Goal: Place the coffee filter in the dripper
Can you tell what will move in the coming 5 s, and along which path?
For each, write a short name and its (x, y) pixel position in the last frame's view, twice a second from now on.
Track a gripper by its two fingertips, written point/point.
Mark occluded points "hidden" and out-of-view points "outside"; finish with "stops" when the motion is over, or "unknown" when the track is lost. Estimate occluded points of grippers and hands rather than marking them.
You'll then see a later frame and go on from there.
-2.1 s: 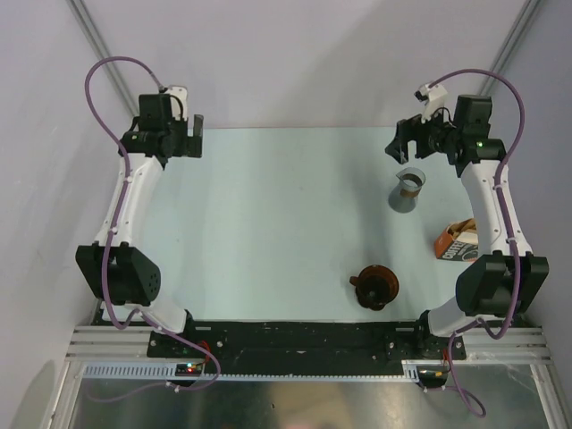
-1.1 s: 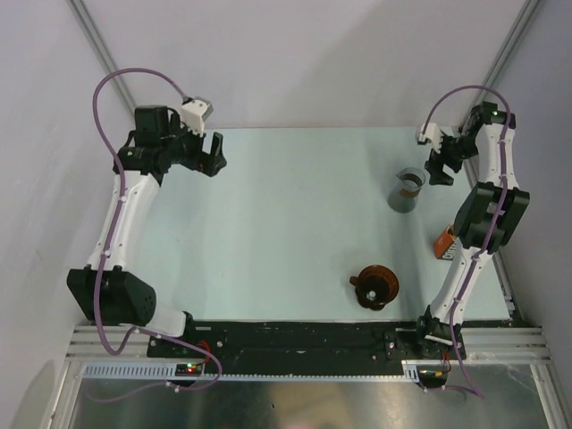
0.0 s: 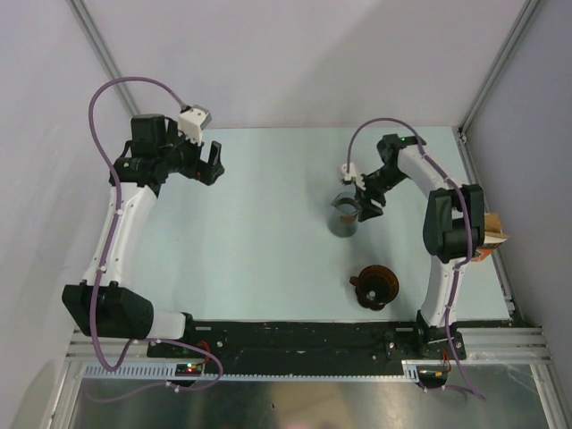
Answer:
glass carafe: (344, 215) (309, 231) (292, 237) (284, 240) stops
amber coffee dripper: (375, 287) (375, 287) (375, 287) (375, 287) (375, 287) (375, 287) (375, 287) (372, 274) (340, 230) (288, 196) (281, 211)
robot's left gripper: (197, 156)/(223, 169) (190, 163)/(216, 174) (189, 169)/(215, 179) (202, 167)/(224, 183) (296, 202)/(299, 233) (350, 256)/(344, 279) (355, 274)/(351, 289) (357, 282)/(357, 282) (325, 221)/(325, 222) (264, 209)/(264, 211) (262, 219)/(263, 220)
robot's right gripper: (360, 220)/(357, 207) (322, 240)/(322, 228) (300, 246)/(299, 233) (307, 238)/(307, 212) (361, 203)/(375, 181) (385, 199)/(408, 184) (389, 200)/(413, 185) (390, 199)/(414, 184) (386, 187)/(408, 176) (376, 194)/(395, 184) (372, 197)/(390, 185)

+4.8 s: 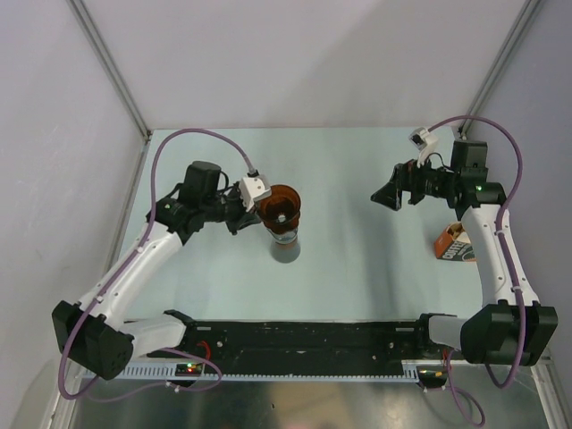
amber coffee dripper: (280, 208) (283, 216) stops
robot's left gripper: (260, 217)/(261, 219) (265, 223)/(265, 224) (264, 226)/(264, 227) (261, 214)/(266, 237) (239, 201)/(250, 231) (244, 187)/(256, 213) (248, 187)/(259, 213) (250, 186)/(260, 214) stops
robot's right gripper: (372, 197)/(390, 185) (372, 198)/(390, 187) (372, 199)/(390, 187) (372, 199)/(390, 187) (386, 202)/(403, 184) (448, 201)/(467, 173) (501, 207)/(512, 187) (502, 215)/(504, 197) (499, 227)/(499, 210) (497, 228)/(497, 211) (492, 227)/(491, 210)

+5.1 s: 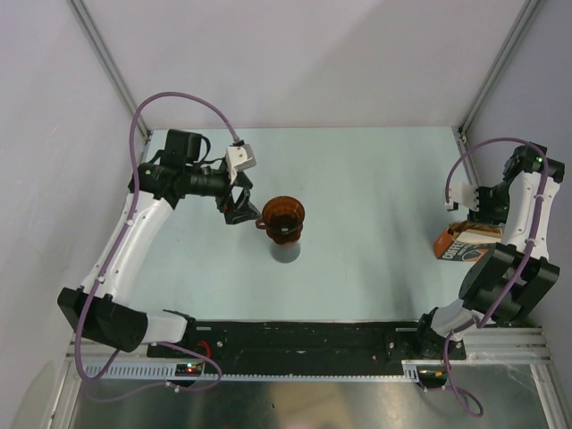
brown paper coffee filter: (476, 225) (476, 225) (476, 223) (470, 211) (448, 188) (394, 181) (361, 166) (359, 158) (357, 152) (359, 147) (362, 151)
robot's left gripper: (253, 187)/(261, 214) (255, 188)/(263, 214) (256, 184)/(264, 210) (257, 180)/(265, 206) (251, 155)/(262, 184) (281, 120)/(293, 152) (322, 127)/(330, 164) (347, 154)/(352, 193) (349, 143)/(357, 172) (351, 159)/(351, 159) (357, 147)/(357, 147)
robot's right gripper: (491, 226)/(491, 212) (496, 217)/(496, 217) (501, 214)/(501, 214) (507, 203)/(507, 203) (485, 174)/(485, 174) (422, 185)/(422, 185) (387, 181)/(387, 181) (374, 166)/(374, 166) (371, 161)/(371, 161) (376, 155)/(376, 156) (389, 163)/(400, 135)

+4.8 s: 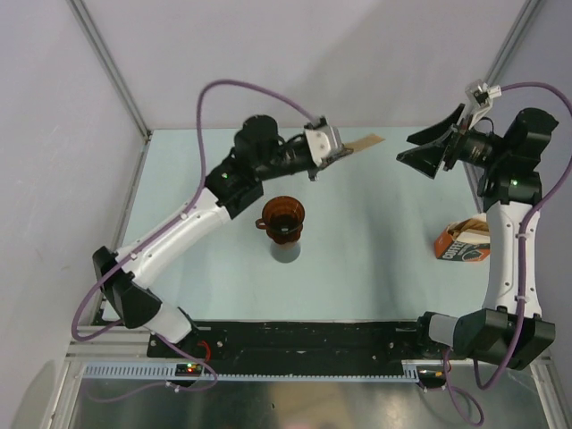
brown paper coffee filter: (362, 144) (361, 164) (359, 174) (358, 183) (355, 192) (348, 198) (342, 204) (339, 207) (335, 207) (331, 203) (328, 205)
robot's left gripper: (353, 150)/(353, 150) (359, 170)/(359, 170) (356, 179)/(356, 179) (348, 173)/(351, 192) (323, 176)/(324, 192) (328, 190)/(328, 200) (330, 196)/(330, 201) (329, 199)/(329, 199) (330, 198)/(330, 198) (331, 198)/(331, 198) (331, 193)/(331, 193)
robot's right gripper: (398, 155)/(407, 138) (377, 173)/(385, 140) (360, 179)/(361, 163) (360, 181)/(360, 181) (356, 205)/(356, 205) (347, 208)/(347, 208) (344, 207)/(344, 207) (343, 207)/(343, 207) (340, 208)/(340, 208) (333, 206)/(333, 206) (333, 202)/(333, 202)

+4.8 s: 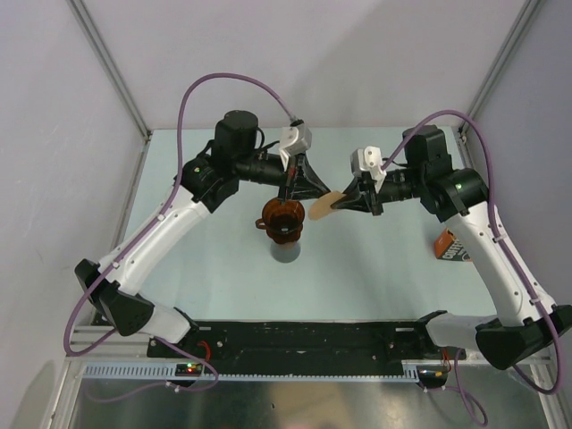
robot's left gripper: (331, 195)/(331, 195) (333, 194)/(333, 194) (332, 187)/(333, 189) (296, 170)/(301, 189) (317, 185)/(318, 197) (320, 188)/(321, 196) stops

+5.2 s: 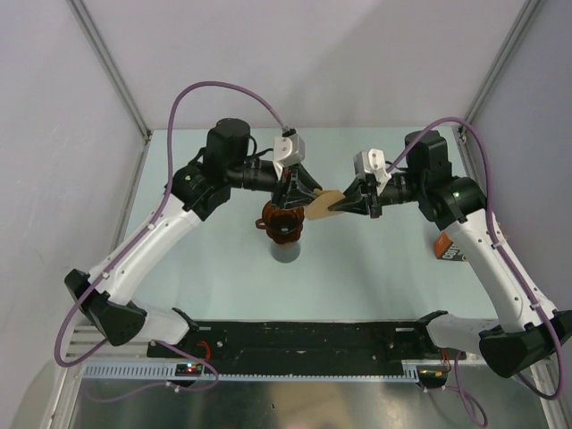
brown paper coffee filter: (324, 205) (324, 198) (324, 195) (326, 201) (327, 202) (328, 201) (327, 192) (325, 183) (323, 178) stops
robot's left gripper: (322, 191)/(323, 201) (323, 194)/(323, 203) (320, 200)/(320, 200) (319, 203)/(319, 203) (321, 210)/(321, 210) (314, 188)/(316, 198) (314, 177)/(319, 193) (312, 175)/(319, 186) (306, 174)/(315, 181) (307, 176)/(314, 180) (307, 179)/(314, 181)
robot's right gripper: (328, 207)/(328, 207) (328, 200)/(328, 200) (327, 198)/(327, 198) (340, 212)/(341, 189) (337, 205)/(337, 205) (338, 201)/(338, 201) (336, 193)/(336, 193) (335, 180)/(335, 180) (335, 178)/(335, 178) stops

